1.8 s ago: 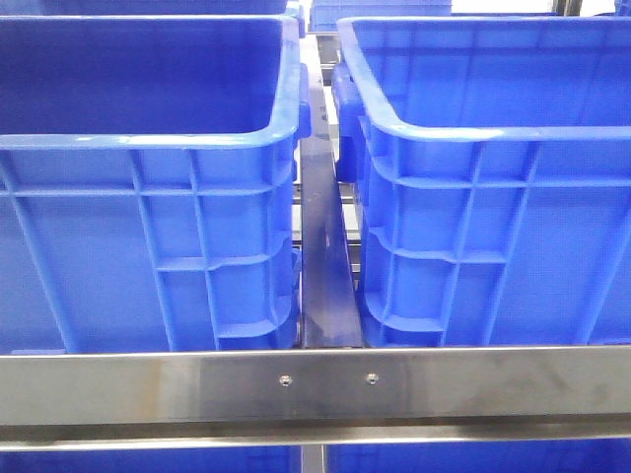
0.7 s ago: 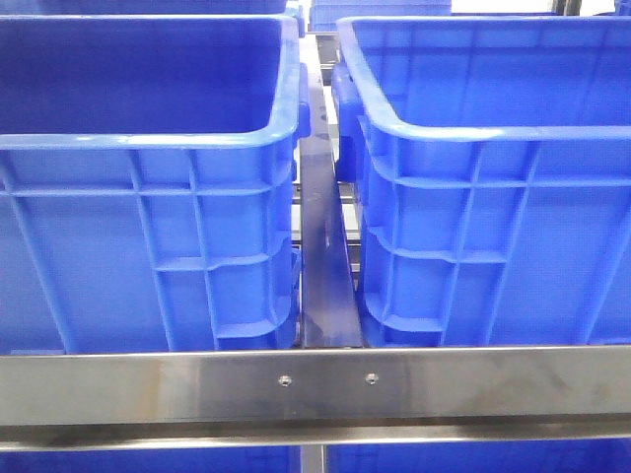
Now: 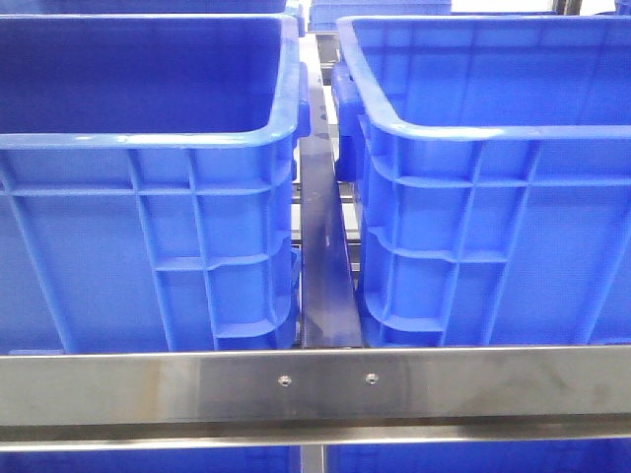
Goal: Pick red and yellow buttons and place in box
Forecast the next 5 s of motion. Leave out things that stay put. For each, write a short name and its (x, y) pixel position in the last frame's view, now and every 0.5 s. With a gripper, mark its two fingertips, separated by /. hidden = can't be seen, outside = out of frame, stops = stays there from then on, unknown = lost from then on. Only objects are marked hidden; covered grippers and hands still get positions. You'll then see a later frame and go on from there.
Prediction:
left gripper: outside outside (6, 168)/(0, 168) outside outside outside outside (344, 64)/(352, 48) (343, 70)/(351, 54) (342, 72)/(350, 57) (341, 75)/(349, 59)

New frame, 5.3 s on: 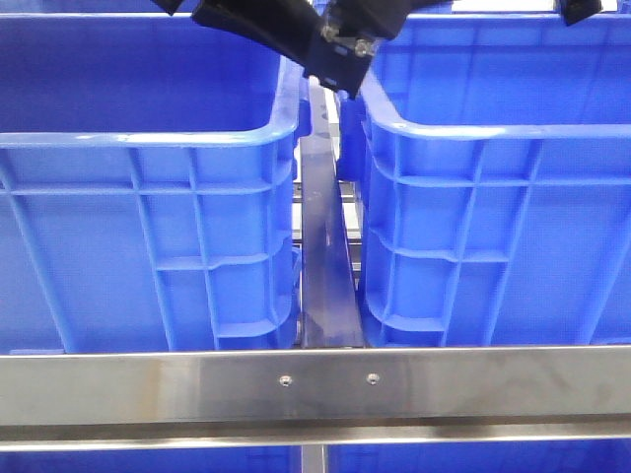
red push button: (356, 41) (364, 30) (509, 4) (531, 41) (510, 124) (507, 149) (532, 152) hidden hidden hidden hidden
left gripper: (341, 75)/(349, 59) (310, 75)/(317, 59) (318, 44)/(326, 30) (318, 45)/(326, 31) (318, 45)/(326, 30) (318, 44)/(326, 30) (318, 44)/(326, 30) (318, 44)/(326, 29) (314, 42)/(323, 27) (302, 33)/(312, 19) (76, 13)/(62, 9)
right gripper: (380, 16)/(379, 0) (386, 4)/(385, 0) outside outside (490, 83)/(509, 77) (481, 109)/(506, 105) (485, 104)/(529, 103) (498, 69)/(534, 63) outside outside outside

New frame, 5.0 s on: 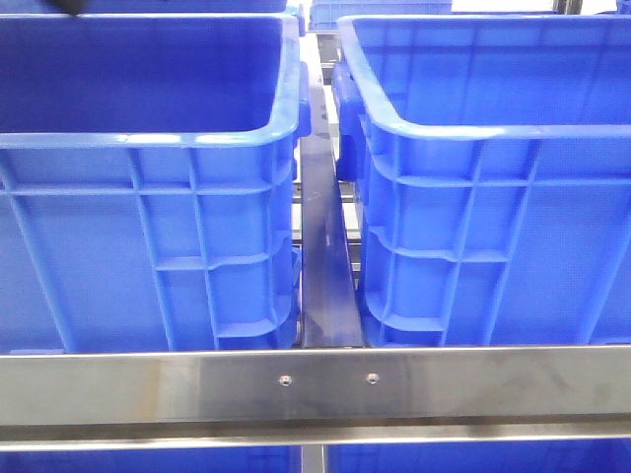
yellow push button: hidden hidden hidden hidden (146, 94) (238, 9) (306, 12) (306, 12) (335, 11) (408, 9) (494, 32)
left gripper: (76, 13)/(62, 9) (94, 122)/(0, 116) (111, 191)/(40, 190) (116, 203)/(80, 203) (142, 120)/(133, 112) (229, 30)/(259, 8) (288, 37)/(335, 12) (288, 37)/(336, 12) (301, 35)/(342, 11) (332, 28)/(356, 10) (351, 25)/(365, 10)

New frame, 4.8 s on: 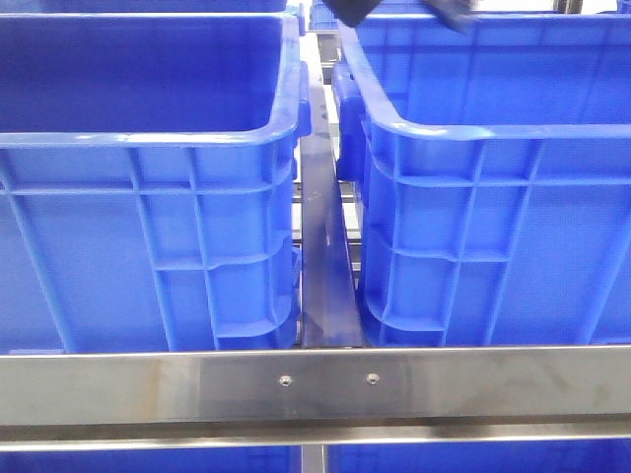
yellow push button: (453, 8) (556, 67) hidden hidden hidden (585, 130) stops
left gripper: (351, 25)/(365, 10) (351, 25)/(365, 10) (352, 23)/(366, 9) (353, 21)/(367, 8) (354, 20)/(367, 7) (355, 19)/(367, 6) (356, 18)/(368, 5) (349, 11)/(359, 2) outside outside outside
right gripper: outside (589, 67)/(611, 73) (577, 91)/(604, 97) (561, 120)/(596, 125) (559, 107)/(607, 110) (577, 62)/(624, 60) outside outside outside outside outside

